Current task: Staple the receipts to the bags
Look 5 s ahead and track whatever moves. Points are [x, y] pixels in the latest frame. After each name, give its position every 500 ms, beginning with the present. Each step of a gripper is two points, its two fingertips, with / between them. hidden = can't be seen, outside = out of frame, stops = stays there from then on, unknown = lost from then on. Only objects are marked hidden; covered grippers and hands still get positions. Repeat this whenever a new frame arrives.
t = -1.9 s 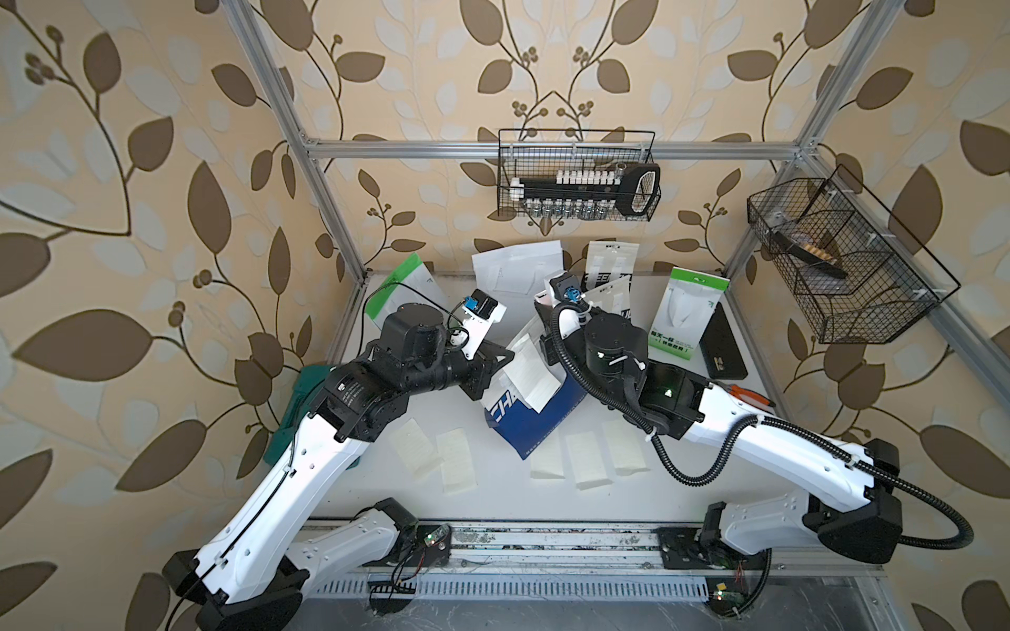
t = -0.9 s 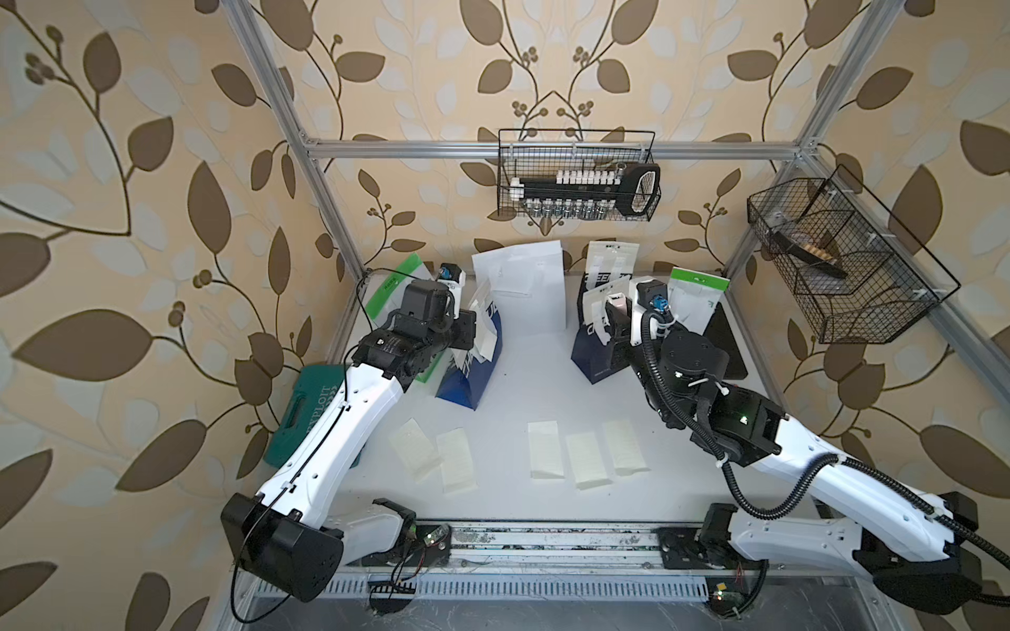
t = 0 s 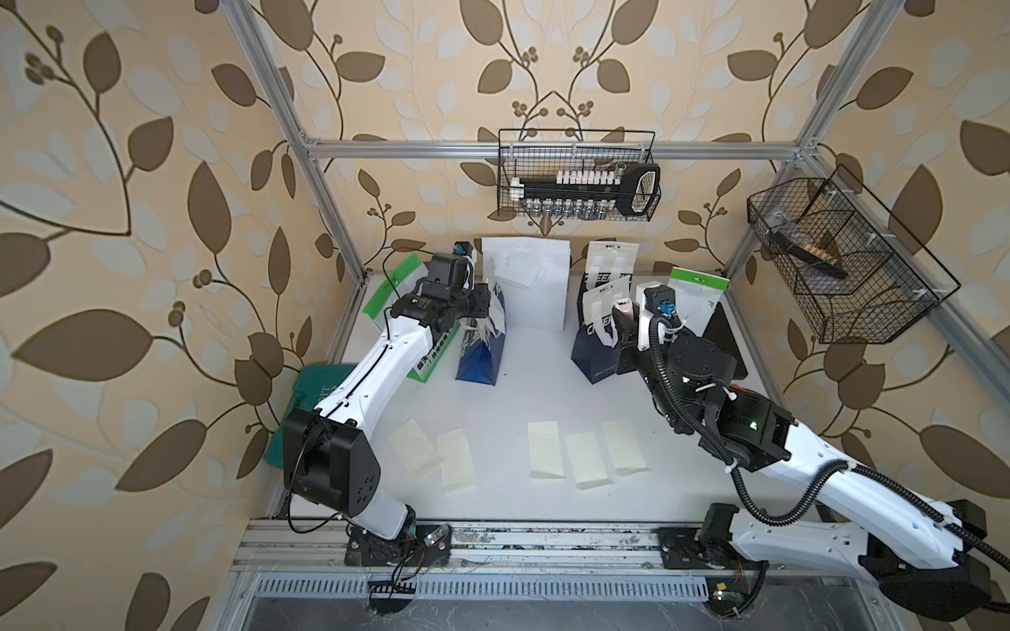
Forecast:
green and white bag: [412, 315] [413, 317] [413, 318] [413, 319] [416, 321] [403, 326] [404, 233] [481, 269] [509, 343] [510, 382] [494, 407]
small pink stapler: [623, 317] [619, 326] [615, 334] [614, 349] [628, 348] [631, 347] [630, 347] [642, 346] [644, 386] [656, 424] [658, 426]
robot's left gripper: [472, 295]/[490, 295] [433, 272]/[476, 270] [379, 276]/[416, 262] [366, 279]/[401, 264] [379, 292]/[404, 284] [386, 288]/[388, 288] [389, 208]/[391, 208] [443, 253]/[444, 253] [471, 330]/[472, 331] [476, 355]/[477, 356] [472, 375]/[473, 375]
robot's right gripper: [616, 310]/[626, 308] [612, 319]/[621, 316] [606, 333]/[615, 330] [605, 347]/[614, 343] [622, 345]/[631, 342] [624, 344]/[632, 342] [621, 343]/[630, 341] [636, 340]/[644, 338] [629, 384]/[637, 383] [654, 417]/[662, 418] [644, 418]/[666, 420]

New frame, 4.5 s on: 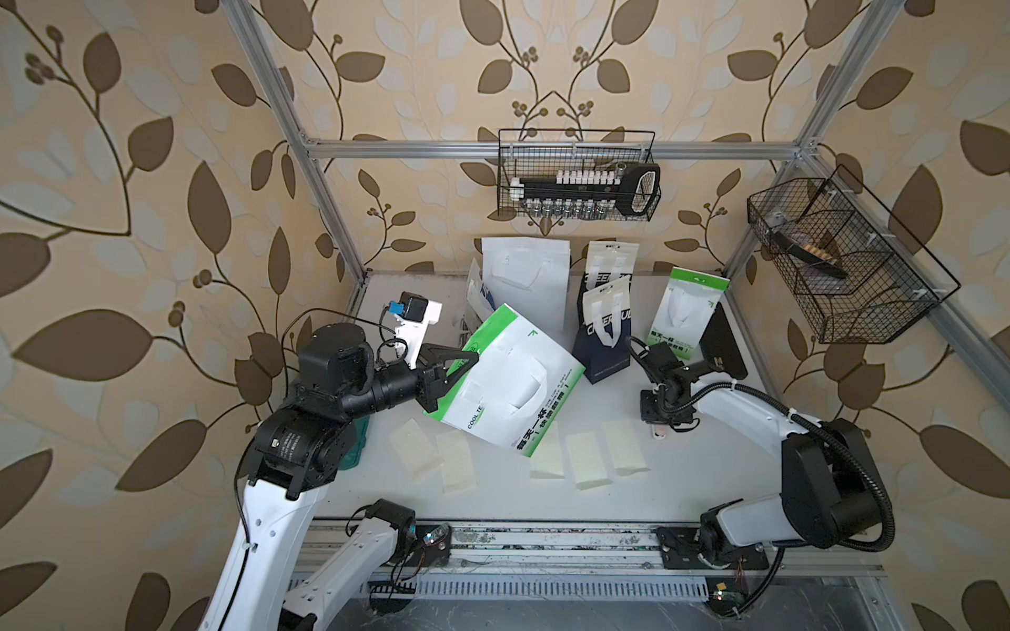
green and white bag: [510, 382] [494, 407] [481, 405] [471, 423] [469, 427] [470, 430] [489, 432] [512, 430] [535, 428] stops
pale paper receipt: [546, 450] [546, 450] [546, 450] [546, 450] [547, 451] [549, 452] [574, 419] [584, 424] [587, 442] [557, 435] [548, 423]
robot's left gripper: [476, 355]/[477, 356] [472, 375]/[473, 375] [462, 373]/[462, 373] [449, 392]/[450, 392] [448, 396]/[449, 396] [449, 397]/[450, 397] [468, 396]/[469, 396] [515, 393]/[516, 394] [523, 387]/[530, 395] stops
robot's right gripper: [654, 417]/[662, 418] [644, 418]/[666, 420] [581, 409]/[606, 402] [549, 424]/[571, 416] [546, 430]/[557, 425] [548, 426]/[549, 425] [573, 386]/[574, 385] [615, 388]/[616, 387] [587, 409]/[588, 408] [556, 403]/[556, 402] [545, 390]/[545, 389]

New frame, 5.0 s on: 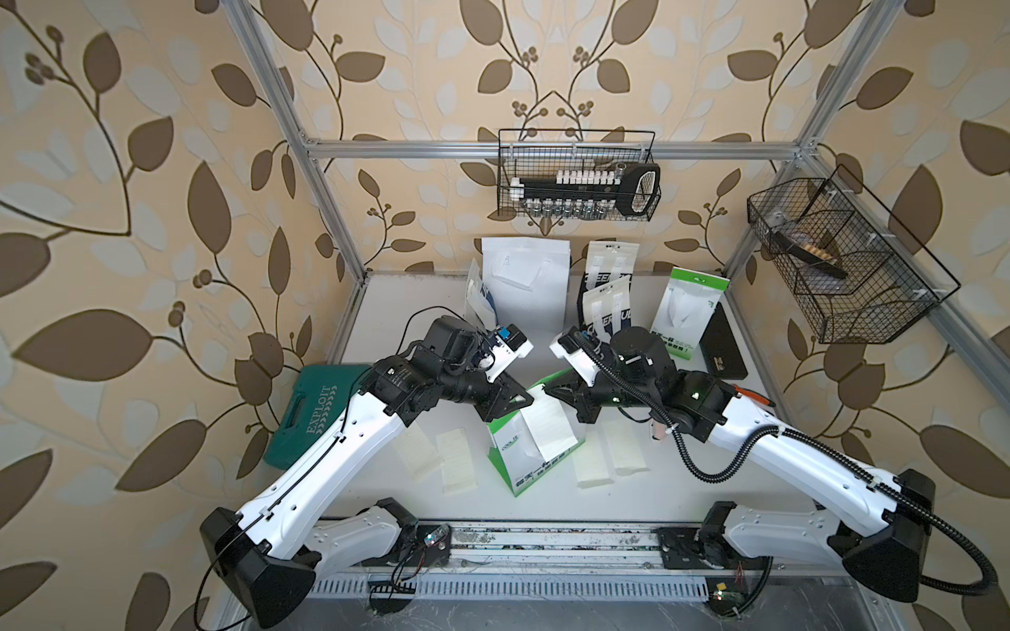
small pink stapler: [658, 426] [658, 426] [658, 426] [658, 426] [659, 424] [660, 422] [661, 420] [593, 357] [543, 342] [529, 355] [527, 360]
robot's left gripper: [526, 394]/[532, 401] [526, 395]/[530, 400] [524, 392]/[524, 392] [520, 388]/[521, 389] [518, 393]/[519, 393] [519, 397]/[519, 397] [519, 397]/[520, 397] [519, 394]/[519, 394] stops
robot's right gripper: [545, 390]/[545, 389] [544, 386]/[545, 385] [543, 388]/[559, 370] [638, 391]/[668, 396] [650, 414]/[676, 419] [651, 421]/[667, 423] [656, 411]/[667, 412] [584, 352]/[594, 349] [535, 336]/[543, 332] [517, 351]/[526, 347] [517, 357]/[526, 352]

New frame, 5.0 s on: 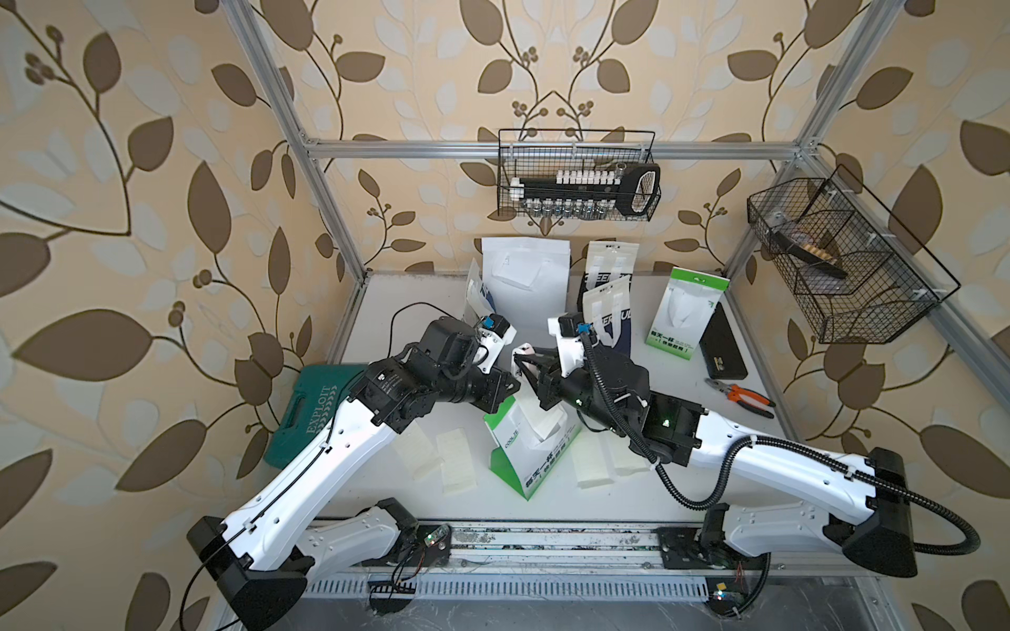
green and white bag: [533, 431] [533, 431] [530, 426] [529, 424] [536, 440] [544, 466] [541, 466] [533, 460] [538, 441] [537, 433] [533, 429]
small pink stapler: [527, 360] [527, 364] [527, 371] [526, 380] [530, 400] [533, 422] [532, 422] [532, 417] [532, 395] [531, 385] [560, 360]
pale paper receipt: [541, 407] [541, 407] [538, 405] [535, 409] [540, 427] [547, 452] [546, 454] [542, 448] [544, 426] [542, 417] [538, 413]
robot's left gripper: [517, 386]/[518, 386] [517, 386]/[518, 386] [516, 384]/[517, 385] [515, 389]/[515, 390] [519, 408]/[519, 409] [522, 430]/[522, 431] [522, 430]/[522, 431] [522, 425]/[522, 426] [520, 402]/[520, 403] stops
robot's right gripper: [517, 357]/[526, 352] [517, 362]/[526, 356] [518, 367]/[528, 361] [520, 386]/[542, 369] [552, 393]/[575, 358] [546, 430]/[547, 387] [533, 444]/[530, 406] [531, 434]/[529, 419] [543, 381]/[558, 349] [513, 385]/[532, 363] [541, 359]/[551, 351]

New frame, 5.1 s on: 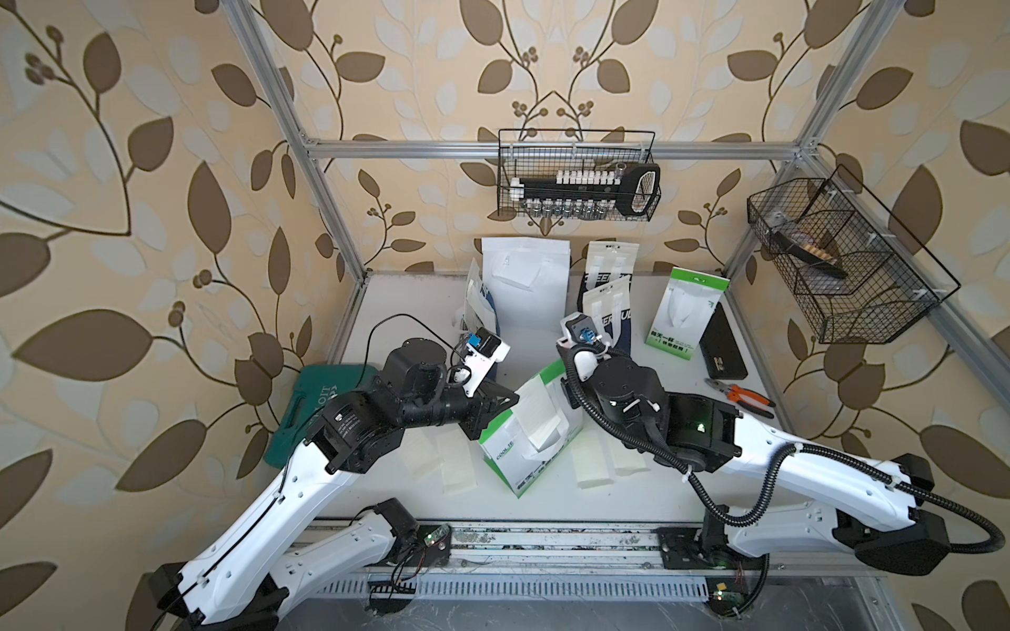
blue and white paper bag: [477, 330] [477, 330] [477, 330] [477, 330] [477, 330] [477, 330] [477, 330] [477, 330] [477, 330] [455, 320] [428, 309]
green and white bag: [532, 428] [540, 364] [439, 223] [395, 236] [386, 288] [385, 306] [379, 309] [376, 307] stops
small pink stapler: [570, 352] [656, 330] [644, 339] [647, 352] [648, 363] [646, 367] [644, 368] [646, 368] stops
pale paper receipt: [481, 306] [481, 306] [481, 306] [481, 306] [481, 306] [481, 306] [481, 306] [481, 306] [481, 306] [459, 296] [431, 284]
pale paper receipt: [537, 412] [533, 353] [430, 220] [402, 231] [395, 273] [387, 287] [378, 287] [371, 285] [361, 284] stops
robot's left gripper: [517, 398]/[517, 399] [493, 349]/[494, 350] [404, 223]/[405, 223] [370, 203]/[371, 203] [381, 252]/[382, 252] [348, 273]/[374, 262] [357, 261]/[389, 238] [451, 282]/[484, 276] [461, 300]/[472, 299] [440, 273]/[441, 273] [409, 276]/[435, 270]
robot's right gripper: [561, 346]/[572, 340] [647, 320]/[660, 319] [635, 330]/[648, 328] [639, 344]/[651, 342] [638, 357]/[649, 354] [639, 361]/[650, 358] [636, 362]/[647, 359] [633, 361]/[644, 359] [639, 362]/[651, 359] stops

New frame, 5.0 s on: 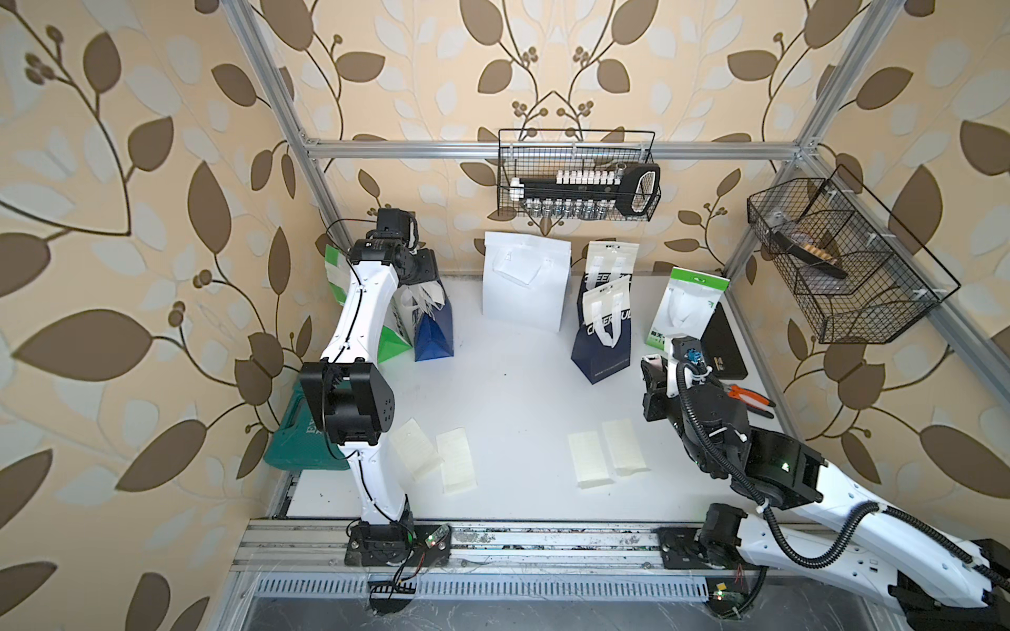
navy bag with white handles: [601, 331] [601, 331] [601, 331] [600, 332] [599, 332] [591, 335] [565, 354] [542, 393] stops
small pink stapler: [653, 371] [653, 371] [662, 378] [661, 381] [659, 384] [660, 388] [664, 400] [662, 424] stops
robot's left gripper: [409, 276]/[435, 270] [413, 260]/[450, 247] [563, 282]/[592, 290] [581, 282]/[602, 293] [599, 299]/[606, 305] [579, 313]/[579, 314] [546, 340]/[546, 341] [528, 373]/[529, 374] stops
robot's right gripper: [644, 363]/[655, 361] [645, 363]/[656, 362] [652, 370]/[663, 369] [650, 375]/[660, 374] [649, 374]/[660, 373] [654, 374]/[664, 374] [657, 401]/[667, 403] [655, 416]/[669, 420] [627, 395]/[656, 399] [612, 417]/[638, 417] [615, 430]/[635, 429]

